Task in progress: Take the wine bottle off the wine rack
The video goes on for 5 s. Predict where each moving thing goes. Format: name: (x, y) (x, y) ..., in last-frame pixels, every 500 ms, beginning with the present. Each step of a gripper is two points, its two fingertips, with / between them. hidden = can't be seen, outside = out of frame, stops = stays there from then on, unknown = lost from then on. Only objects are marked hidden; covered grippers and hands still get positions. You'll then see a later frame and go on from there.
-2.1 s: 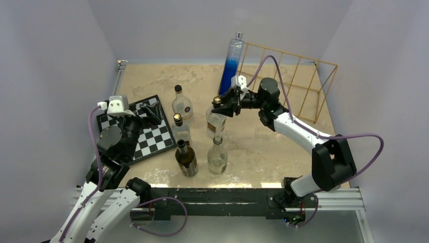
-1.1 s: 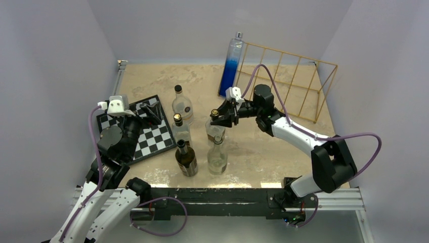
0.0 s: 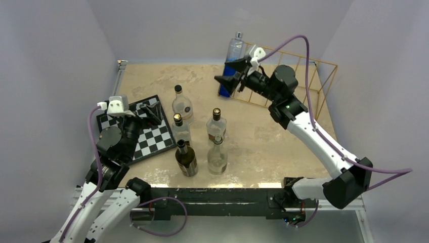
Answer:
tall blue bottle: (231, 66) (231, 66) (231, 66) (231, 66) (231, 66) (231, 66) (230, 67) (227, 68) (219, 77) (221, 76) (225, 60)
gold wire wine rack: (280, 81) (280, 81) (280, 81) (280, 81) (280, 81) (280, 81) (280, 81) (277, 80) (265, 76) (265, 76) (268, 74)
robot's right gripper: (215, 76)/(224, 64) (226, 40)/(244, 38) (232, 42)/(249, 44) (228, 50)/(244, 53) (227, 51)/(243, 53) (229, 51)/(241, 53) (225, 52)/(238, 52) (220, 58)/(232, 55) (213, 68)/(223, 63) (216, 69)/(226, 63) (221, 51)/(232, 46)

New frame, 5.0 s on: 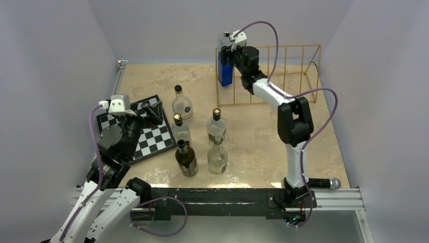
tall blue bottle: (225, 60) (229, 58) (227, 59) (223, 59) (210, 81) (208, 94) (208, 101) stops
robot's right gripper: (221, 51)/(232, 46) (223, 46)/(234, 42) (223, 48)/(234, 43) (216, 54)/(225, 46) (208, 78)/(212, 69) (207, 93)/(209, 82) (207, 98)/(208, 88) (208, 99)/(209, 89) (210, 97)/(212, 80) (213, 89)/(217, 71) (244, 51)/(258, 45)

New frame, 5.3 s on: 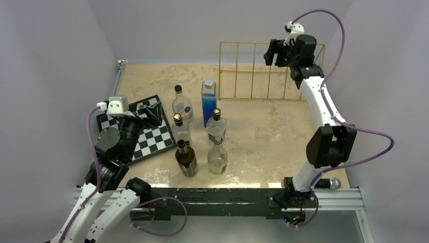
robot's right gripper: (265, 55)/(280, 54) (276, 77)/(290, 78) (280, 78)/(289, 80) (283, 75)/(289, 77) (281, 77)/(287, 79) (285, 81)/(285, 81) (285, 83)/(285, 83) (287, 84)/(287, 84) (288, 69)/(298, 74) (262, 79)/(282, 81) (260, 110)/(279, 108)

